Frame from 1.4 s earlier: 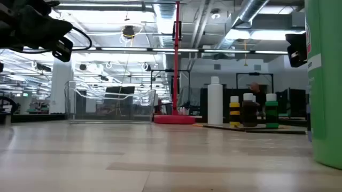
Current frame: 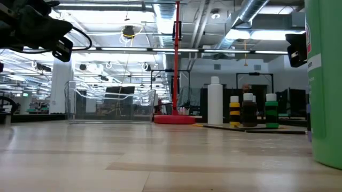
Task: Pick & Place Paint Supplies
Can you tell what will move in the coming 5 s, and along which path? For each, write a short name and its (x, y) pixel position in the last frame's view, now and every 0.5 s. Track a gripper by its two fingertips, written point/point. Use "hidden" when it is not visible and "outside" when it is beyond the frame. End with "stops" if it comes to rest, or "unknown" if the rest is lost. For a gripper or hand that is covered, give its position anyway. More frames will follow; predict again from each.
robot's left gripper: (71, 29)/(71, 28) (71, 29)/(71, 28) (71, 29)/(71, 28) (71, 29)/(71, 28) (71, 29)/(71, 28) (73, 25)/(73, 25) (75, 24)/(74, 24) (75, 23)/(74, 23) (75, 23)/(74, 23) (75, 21)/(74, 21) (75, 19)/(74, 19)
robot's right gripper: (309, 23)/(287, 39) (309, 23)/(287, 39) (309, 23)/(287, 39) (309, 23)/(287, 39) (309, 22)/(287, 38) outside outside outside outside/(266, 17) (276, 38)/(275, 47) (297, 73)/(293, 78)

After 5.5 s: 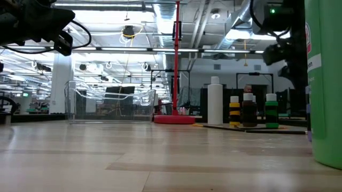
black paintbrush with gold ferrule: (267, 127) (267, 127) (267, 127) (267, 127) (268, 127) (256, 104) (236, 66) (226, 47) (230, 44) (234, 41) (230, 38)
thin black paintbrush: (220, 127) (220, 127) (220, 127) (220, 127) (211, 127) (205, 127) stops
robot's left gripper: (74, 17)/(74, 16) (75, 15)/(74, 15) (75, 15)/(75, 15) (75, 14)/(75, 14) (75, 14)/(75, 14) (74, 7)/(74, 7) outside outside outside (179, 3)/outside (189, 19)/(186, 4)
robot's right gripper: (315, 103)/(304, 105) (318, 114)/(307, 114) (328, 133)/(318, 129) (333, 140)/(323, 136) (326, 135)/(326, 135) (301, 105)/(301, 105) (273, 67)/(273, 67) (259, 50)/(259, 50) (268, 49)/(268, 49) (275, 44)/(275, 44) (269, 43)/(269, 43)

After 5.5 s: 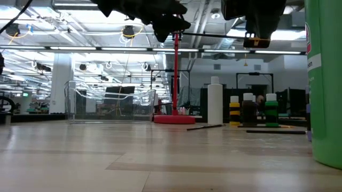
black paintbrush with gold ferrule: (224, 36) (224, 34) (223, 32) (220, 30) (219, 29) (218, 28) (216, 30) (215, 31) (214, 32) (214, 32) (209, 18)
robot's left gripper: (190, 26)/(187, 14) (191, 35)/(188, 23) (192, 28)/(190, 20) (192, 23)/(191, 22) (192, 22)/(192, 22) (190, 20)/(188, 13) (185, 30)/(183, 23) (182, 33)/(179, 26) (181, 36)/(178, 29) (180, 32)/(180, 32) (178, 20)/(178, 20)
robot's right gripper: (264, 41)/(264, 41) (263, 40)/(263, 40) (259, 38)/(259, 38) (256, 37)/(256, 37) (256, 37)/(256, 37) (255, 37)/(255, 37) (251, 36)/(251, 36) (249, 35)/(249, 35) (250, 35)/(250, 35) (249, 34)/(249, 34) (244, 14)/(243, 22)

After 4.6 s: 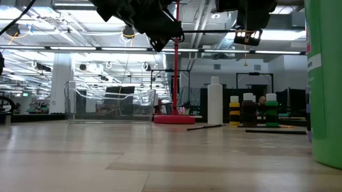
black paintbrush with gold ferrule: (214, 31) (207, 14) hidden hidden hidden hidden hidden hidden hidden hidden hidden
robot's left gripper: (180, 32)/(180, 32) (178, 16)/(178, 16) outside outside outside outside outside outside outside outside outside
robot's right gripper: (248, 34)/(248, 34) (245, 6)/(243, 16) outside outside outside outside outside outside outside outside outside

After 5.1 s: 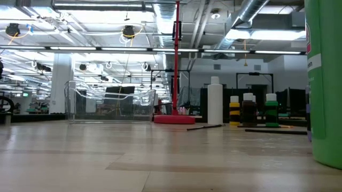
robot's left gripper: outside outside outside outside outside outside outside (130, 45)/(126, 35) (116, 82)/(106, 76) (117, 106)/(107, 104) (113, 123)/(103, 123)

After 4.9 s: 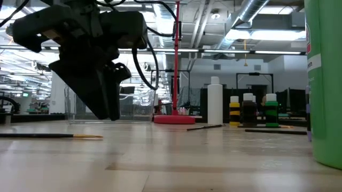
black paintbrush with gold ferrule: (44, 136) (44, 136) (42, 134) (51, 112) (133, 28) hidden hidden hidden hidden hidden hidden
robot's left gripper: (115, 120)/(105, 119) (109, 130)/(99, 130) (100, 139)/(98, 139) (117, 95)/(117, 95) outside outside outside outside outside outside outside

